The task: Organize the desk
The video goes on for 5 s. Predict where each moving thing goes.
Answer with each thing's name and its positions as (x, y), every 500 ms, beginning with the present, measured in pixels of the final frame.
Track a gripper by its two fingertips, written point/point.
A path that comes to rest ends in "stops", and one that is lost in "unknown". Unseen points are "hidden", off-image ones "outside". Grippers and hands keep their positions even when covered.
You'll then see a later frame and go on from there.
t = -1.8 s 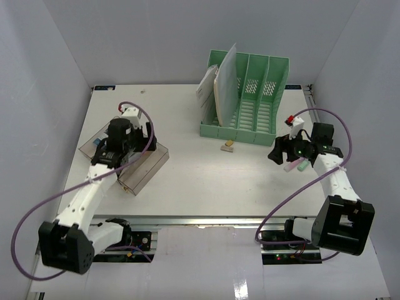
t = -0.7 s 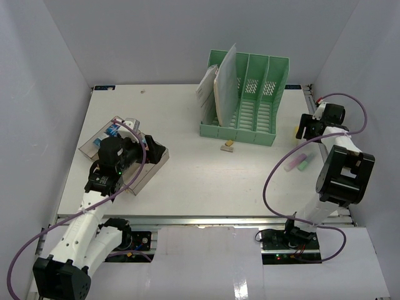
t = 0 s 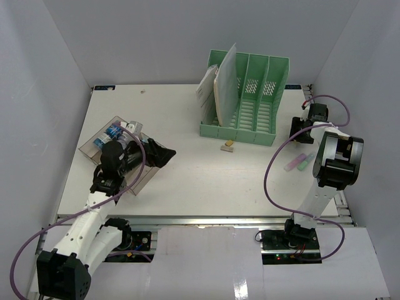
yellow highlighter: (296, 136) hidden (293, 133) (282, 125) (267, 132) (251, 140) (237, 147) (215, 151) (196, 146) hidden hidden
robot's left gripper: (162, 147)/(175, 151) (183, 158)/(190, 158) (193, 162)/(200, 161) (204, 161)/(210, 159) (225, 149)/(232, 149) (234, 148)/(242, 150) (240, 148)/(243, 148) (235, 151)/(238, 152) (167, 132)/(172, 132) (131, 136)/(136, 136) (125, 141)/(139, 143)
robot's right gripper: (290, 140)/(301, 142) (292, 141)/(297, 142) (292, 141)/(297, 141) (284, 134)/(289, 133) (247, 154)/(249, 151) (240, 158)/(242, 154) (240, 157)/(242, 154) (238, 167)/(246, 149) (245, 169)/(252, 151) (247, 167)/(256, 150) (248, 168)/(257, 151)

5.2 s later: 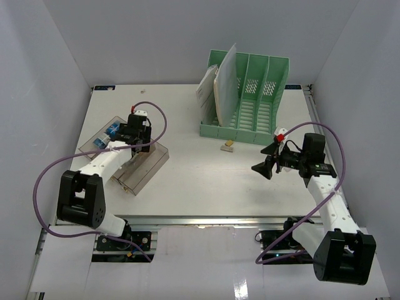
green highlighter: hidden hidden (306, 163) (306, 163) (307, 162) (310, 164) (311, 165) (311, 166) (295, 163) (265, 155) (248, 152)
robot's left gripper: (124, 144)/(141, 146) (143, 137)/(162, 140) (151, 143)/(168, 147) (151, 144)/(168, 148) (154, 145)/(170, 150) (161, 145)/(175, 154) (172, 151)/(181, 162) (178, 158)/(183, 166) (196, 164)/(201, 171) (218, 148)/(226, 152) (235, 145)/(247, 148)
robot's right gripper: (252, 167)/(260, 151) (265, 157)/(280, 149) (295, 155)/(316, 161) (302, 159)/(318, 166) (300, 161)/(315, 167) (308, 162)/(313, 163) (308, 165)/(314, 166) (310, 163)/(315, 165) (298, 154)/(304, 153) (256, 159)/(259, 155) (245, 152)/(248, 148)

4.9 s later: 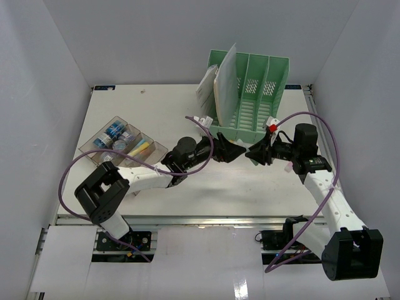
green highlighter: (248, 152) (249, 152) (249, 151) (233, 157) (177, 145) hidden (134, 157) (134, 157) hidden hidden hidden
robot's left gripper: (233, 145)/(245, 148) (240, 140)/(249, 141) (246, 140)/(249, 140) (232, 146)/(235, 146) (155, 129)/(159, 129) (129, 136)/(133, 137) (129, 139)/(144, 143) (141, 136)/(161, 138) (155, 147)/(172, 151) (170, 151)/(182, 159) (200, 172)/(207, 177)
robot's right gripper: (245, 153)/(247, 149) (246, 151)/(248, 147) (246, 151)/(249, 147) (244, 158)/(254, 142) (248, 158)/(259, 141) (250, 157)/(261, 142) (257, 155)/(269, 141) (279, 153)/(299, 153) (287, 154)/(305, 158) (292, 158)/(300, 160) (292, 156)/(296, 158)

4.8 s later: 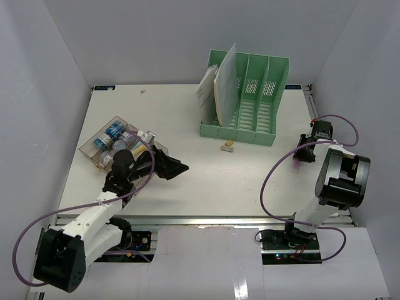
pink highlighter: (297, 161) (286, 155) (277, 150) (272, 149) (270, 150) (266, 152) (241, 150) hidden hidden hidden hidden
robot's left gripper: (181, 162)/(189, 167) (216, 172)/(224, 176) (250, 162)/(261, 167) (260, 159)/(271, 164) (267, 154)/(274, 158) (270, 157)/(273, 158) (244, 160)/(247, 161) (177, 138)/(181, 139) (132, 142)/(136, 143) (130, 150)/(133, 151) (123, 147)/(138, 152)
robot's right gripper: (294, 157)/(299, 159) (286, 154)/(290, 155) (274, 144)/(278, 144) (269, 144)/(272, 144) (267, 145)/(270, 145) (266, 146)/(269, 146) (260, 154)/(271, 146) (261, 158)/(272, 147) (261, 160)/(271, 148) stops

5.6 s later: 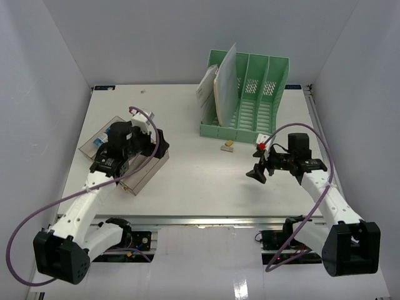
grey eraser: (227, 149) (227, 149) hidden (226, 151) (194, 148) (160, 151) hidden hidden hidden hidden hidden
robot's left gripper: (150, 138)/(168, 144) (156, 153)/(172, 161) (154, 151)/(171, 159) (155, 151)/(171, 159) (148, 147)/(166, 156) (126, 142)/(148, 148) (126, 142)/(148, 148) (128, 142)/(150, 149) (137, 143)/(157, 151) (173, 157)/(184, 167) (210, 147)/(222, 156)
robot's right gripper: (246, 173)/(253, 156) (228, 162)/(234, 147) (227, 160)/(235, 147) (227, 154)/(228, 152) (210, 161)/(210, 158) (158, 150)/(158, 147) (154, 160)/(154, 147) (185, 150)/(189, 135) (223, 154)/(234, 145) (235, 141)/(245, 132) (260, 142)/(269, 133)

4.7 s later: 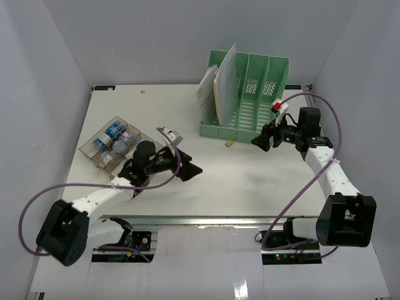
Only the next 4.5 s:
small yellow eraser: (229, 143) (229, 143) hidden hidden hidden hidden hidden hidden (138, 179) (138, 179)
robot's left gripper: (192, 158)/(202, 169) (216, 141)/(228, 149) (223, 140)/(235, 148) (224, 139)/(234, 145) (226, 139)/(231, 142) (219, 148)/(223, 151) (188, 138)/(193, 140) (148, 154)/(153, 154) (140, 158)/(158, 157) (151, 145)/(168, 152)
robot's right gripper: (251, 141)/(261, 131) (261, 142)/(270, 132) (263, 141)/(272, 132) (264, 141)/(273, 132) (265, 140)/(275, 131) (267, 142)/(276, 133) (266, 145)/(275, 136) (265, 148)/(275, 140) (266, 148)/(276, 140) (273, 148)/(287, 139)

